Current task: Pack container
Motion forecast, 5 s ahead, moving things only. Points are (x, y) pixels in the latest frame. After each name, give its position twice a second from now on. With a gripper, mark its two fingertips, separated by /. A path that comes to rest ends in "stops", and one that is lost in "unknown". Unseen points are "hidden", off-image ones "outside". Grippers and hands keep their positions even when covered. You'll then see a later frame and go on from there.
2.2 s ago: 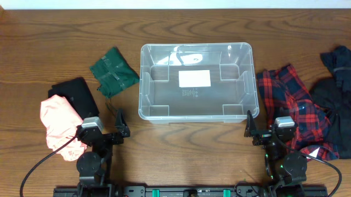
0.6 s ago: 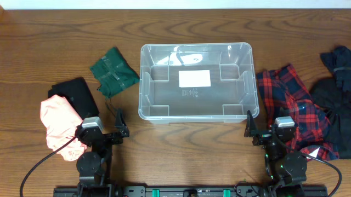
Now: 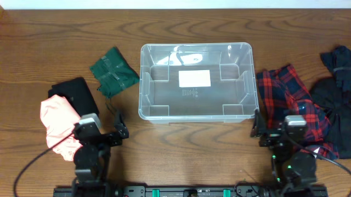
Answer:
red plaid shirt: (296, 112) (296, 112) (296, 112) (289, 88) (282, 64) (275, 39) (210, 77) (194, 90) (194, 93) stops
large black garment: (335, 116) (335, 116) (335, 116) hidden hidden hidden (335, 116) (335, 116) (335, 116) (334, 115) (327, 96)
navy taped garment: (339, 68) (339, 68) (339, 68) (339, 68) (339, 68) (339, 68) (339, 68) (339, 68) (339, 68) (339, 67) (338, 58)
robot's left gripper: (92, 111)/(121, 108) (87, 102)/(118, 95) (88, 100)/(119, 93) (88, 100)/(119, 93) (88, 100)/(119, 93) (80, 102)/(110, 91) (78, 103)/(107, 92) stops
robot's right gripper: (258, 110)/(288, 110) (281, 95)/(317, 100) (286, 98)/(317, 105) (267, 112)/(294, 117) (283, 111)/(285, 111) (277, 49)/(279, 49) (204, 79)/(206, 78) (206, 75)/(233, 61) (316, 88)/(349, 95) (322, 112)/(350, 123) (330, 103)/(332, 103)

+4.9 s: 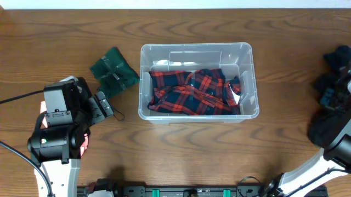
large black garment: (332, 112) (286, 39) (240, 61) (201, 80) stops
navy taped garment: (341, 66) hidden hidden (315, 37) (315, 37) (315, 37) (313, 37) (310, 37) (288, 32) (213, 43) (171, 77)
robot's right gripper: (333, 113)/(334, 113) (291, 43)/(293, 43) (213, 79)/(214, 78) (204, 66)/(230, 47) (293, 22)/(326, 31) (323, 38)/(335, 58) (317, 38)/(323, 53) (313, 48)/(313, 48) (298, 24)/(298, 24) (220, 38)/(220, 38) (167, 76)/(167, 76)

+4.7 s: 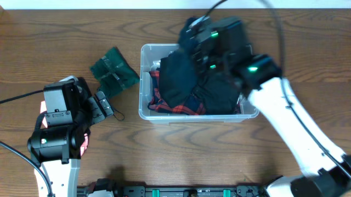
navy taped garment: (182, 59) (163, 89) (167, 86) stops
green taped garment: (114, 73) (114, 73) (114, 73) (114, 73) (114, 73) (114, 73) (114, 73) (114, 73) (116, 73) (138, 62) (192, 60)
robot's left gripper: (77, 102)/(107, 91) (77, 102)/(107, 91) (77, 102)/(107, 91) (77, 102)/(107, 91) (77, 102)/(107, 91) (77, 102)/(107, 91) (77, 100)/(106, 88) (90, 78)/(112, 66) (110, 79)/(119, 72) (108, 53)/(109, 52) (209, 66)/(211, 66)
robot's right gripper: (191, 52)/(191, 52) (168, 85)/(181, 78) (183, 51)/(194, 45) (178, 86)/(181, 83) (218, 49)/(228, 46) (218, 82)/(226, 80) (224, 50)/(249, 44) (244, 68)/(268, 63) (257, 68)/(278, 64) (298, 66)/(324, 68) (304, 69)/(330, 72)

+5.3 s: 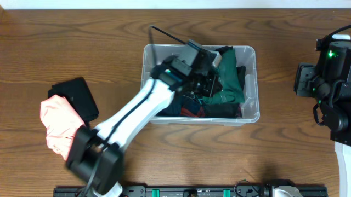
pink garment: (64, 127) (64, 127) (64, 127) (65, 127) (73, 121) (97, 109) (129, 75) (180, 71) (194, 83) stops
black taped garment: (74, 101) (74, 101) (74, 101) (75, 101) (82, 96) (98, 90) stops
robot's left gripper: (225, 83)/(226, 84) (212, 92)/(233, 98) (45, 88)/(72, 69) (36, 134)/(49, 109) (57, 122)/(66, 103) (82, 103)/(82, 102) (98, 67)/(99, 67) (191, 60)/(192, 60) (179, 80)/(200, 70) (86, 61)/(112, 49) (64, 89)/(83, 72)
robot's right gripper: (303, 69)/(330, 72) (303, 69)/(329, 72) (303, 69)/(329, 72) (303, 69)/(330, 71) (303, 68)/(330, 71) (303, 68)/(329, 71) (303, 68)/(329, 71) (302, 69)/(329, 72) (302, 69)/(329, 72) (302, 69)/(329, 72) (297, 68)/(323, 70)

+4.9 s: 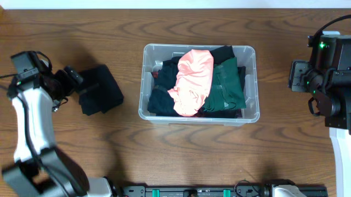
black taped garment: (98, 90) (105, 86) (131, 68) (157, 73) (165, 81) (163, 80) stops
robot's left gripper: (60, 87)/(79, 69) (93, 85)/(94, 84) (106, 65)/(107, 64) (165, 72)/(166, 72) (139, 61)/(166, 58) (170, 58)/(175, 58) (167, 73)/(178, 73) (198, 65)/(214, 69) (196, 76)/(212, 80) (101, 45)/(137, 42) (64, 63)/(99, 57)
robot's right gripper: (297, 68)/(322, 70) (296, 68)/(323, 70) (296, 68)/(322, 70) (296, 68)/(322, 70) (296, 68)/(322, 71) (296, 68)/(322, 71) (296, 68)/(322, 71) (296, 68)/(322, 71) (296, 68)/(322, 71) (286, 59)/(320, 61) (274, 61)/(311, 62)

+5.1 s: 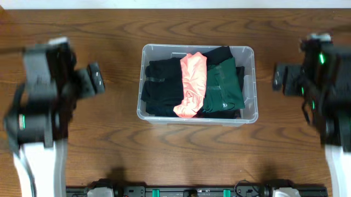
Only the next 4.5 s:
robot's left gripper: (61, 69)/(98, 63) (77, 133)/(110, 128) (80, 140)/(112, 135) (80, 140)/(113, 135) (80, 140)/(113, 135) (80, 140)/(113, 136) (85, 129)/(117, 127) (95, 108)/(124, 107) stops
robot's right gripper: (277, 67)/(314, 69) (270, 129)/(303, 132) (268, 136)/(301, 138) (259, 118)/(290, 118) (252, 111)/(282, 108) stops

